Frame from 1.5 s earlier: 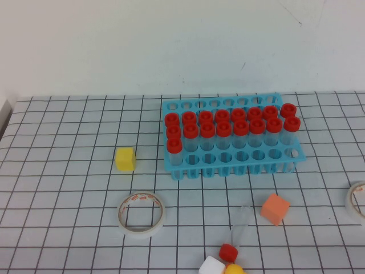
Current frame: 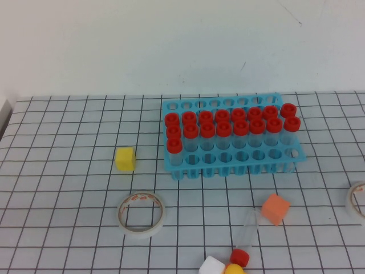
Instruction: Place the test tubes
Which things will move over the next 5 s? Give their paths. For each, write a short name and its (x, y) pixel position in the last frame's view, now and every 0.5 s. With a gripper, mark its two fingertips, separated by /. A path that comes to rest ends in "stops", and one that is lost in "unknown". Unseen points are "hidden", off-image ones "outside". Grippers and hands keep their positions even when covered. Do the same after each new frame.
clear test tube with red cap: (246, 237) (246, 237) (246, 237) (232, 216) (208, 181) (174, 151) (97, 141) (52, 179) (29, 212) (26, 218) (29, 214)
left gripper: outside outside outside outside outside outside (0, 170)/(21, 183) (1, 175)/(28, 185) (1, 177)/(33, 187) (2, 176)/(31, 186) (7, 166)/(37, 179)
right gripper: outside outside (255, 235)/(238, 230) (240, 213)/(226, 213) (215, 177)/(205, 184) (181, 146)/(172, 160) (109, 133)/(93, 156) (66, 167)/(51, 195) (54, 200)/(40, 232) (75, 216)/(61, 249) (88, 225)/(74, 260)

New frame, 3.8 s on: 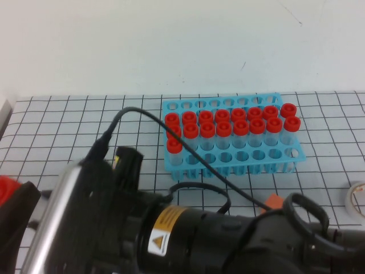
clear test tube with red cap: (30, 210) (27, 216) (24, 221) (36, 203) (107, 151) (178, 120) (211, 122) (232, 123) (198, 131) (195, 142) hidden
left gripper: (1, 178)/(34, 187) (1, 176)/(32, 186) (2, 175)/(30, 185) (16, 152)/(47, 171) (104, 103)/(127, 120) (185, 77)/(205, 94) (216, 83)/(236, 96) (231, 83)/(254, 91) (194, 103)/(212, 107) (195, 113)/(217, 113) (192, 113)/(212, 115)
right gripper: (45, 194)/(31, 225) (67, 210)/(53, 242) (88, 225)/(74, 260) outside outside outside outside outside outside outside outside

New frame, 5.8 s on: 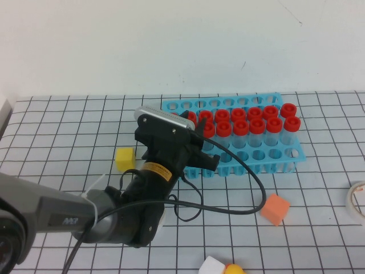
left gripper: (186, 114)/(204, 119) (186, 117)/(205, 123) (186, 120)/(205, 127) (175, 78)/(193, 85) (137, 30)/(148, 37) (88, 14)/(97, 23) outside outside outside outside outside

